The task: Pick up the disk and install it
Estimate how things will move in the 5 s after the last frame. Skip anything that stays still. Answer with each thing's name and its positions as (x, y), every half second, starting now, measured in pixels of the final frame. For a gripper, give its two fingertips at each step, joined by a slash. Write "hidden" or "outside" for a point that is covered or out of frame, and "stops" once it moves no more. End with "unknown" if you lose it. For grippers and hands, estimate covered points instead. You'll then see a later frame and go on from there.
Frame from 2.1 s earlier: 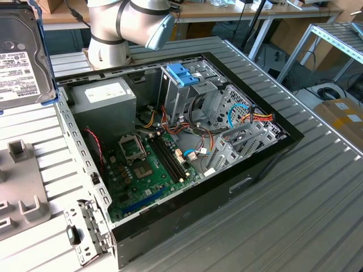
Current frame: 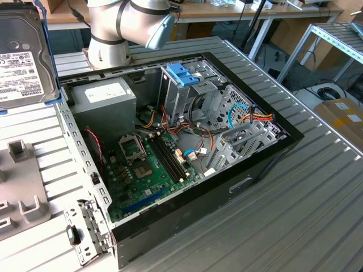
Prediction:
hard disk in blue caddy: (9, 60) (10, 60) (11, 59) (12, 59) (14, 59) (15, 59) (16, 59) (17, 59) (19, 59) (21, 59) (22, 58)

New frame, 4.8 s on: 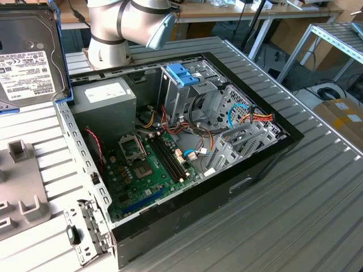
hard disk in blue caddy: (22, 58) (23, 58) (25, 58) (27, 58) (29, 58) (31, 58) (33, 57) (35, 57) (37, 57) (38, 57) (41, 57)
gripper: outside outside outside/(1, 52) (0, 40)/(4, 52) (3, 40)/(6, 51) (5, 39)/(9, 51) (8, 39)/(11, 51) (10, 39)/(14, 51) (12, 39)/(16, 51) (14, 39)/(18, 51) (16, 39)/(21, 50)

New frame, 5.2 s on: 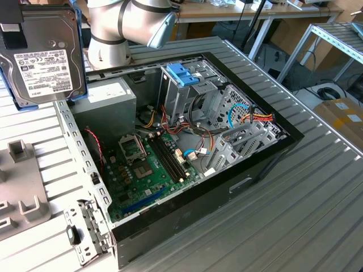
hard disk in blue caddy: (41, 57) (50, 56) (56, 56) (58, 56) (60, 56) (61, 55) (63, 55) (65, 55) (66, 55) stops
gripper: (17, 39)/(21, 50) (20, 39)/(24, 50) (35, 38)/(40, 49) (37, 38)/(42, 49) (39, 38)/(44, 49) (41, 38)/(46, 49) (43, 38)/(48, 49) (44, 38)/(50, 49) (47, 38)/(52, 49) (48, 38)/(53, 48) (49, 37)/(55, 48)

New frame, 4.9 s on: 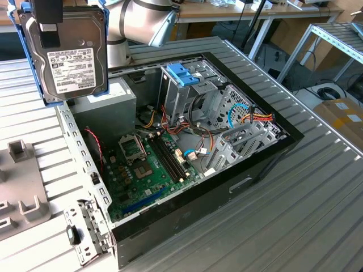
hard disk in blue caddy: (69, 54) (70, 54) (71, 54) (73, 54) (74, 54) (76, 54) (78, 54) (80, 54) (82, 54) (83, 53) (85, 53)
gripper: (49, 37)/(54, 48) (50, 37)/(56, 48) (52, 37)/(57, 48) (54, 37)/(59, 48) (55, 37)/(61, 48) (57, 37)/(62, 48) (60, 37)/(65, 48) (62, 37)/(68, 47) (64, 37)/(70, 47) (66, 37)/(72, 47) (68, 37)/(74, 47)

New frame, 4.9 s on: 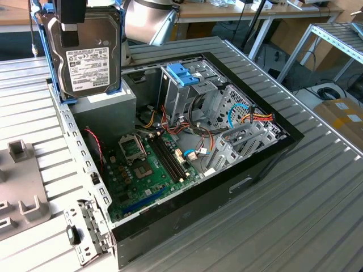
hard disk in blue caddy: (85, 53) (86, 53) (87, 53) (88, 53) (90, 53) (90, 53) (92, 53) (93, 53) (94, 53) stops
gripper: (67, 37)/(73, 47) (69, 37)/(75, 47) (70, 37)/(76, 47) (71, 37)/(77, 47) (72, 37)/(78, 47) (73, 37)/(79, 47) (75, 37)/(80, 47) (76, 37)/(82, 47) (78, 37)/(84, 47) stops

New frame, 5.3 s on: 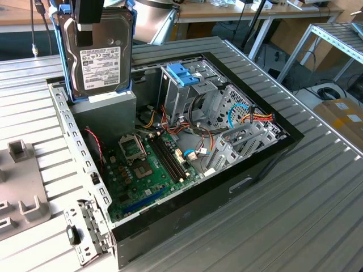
hard disk in blue caddy: (98, 53) (99, 52) (100, 52) (101, 52) (102, 52) (104, 52) (105, 53) (106, 53) (107, 53) (108, 55) (109, 56)
gripper: (81, 37)/(87, 47) (83, 36)/(89, 46) (84, 36)/(90, 46) (85, 36)/(91, 46) (86, 36)/(93, 46) (88, 36)/(94, 46) (89, 36)/(95, 46) (90, 37)/(97, 46) (91, 38)/(97, 48) (92, 39)/(98, 49) (93, 40)/(99, 50)

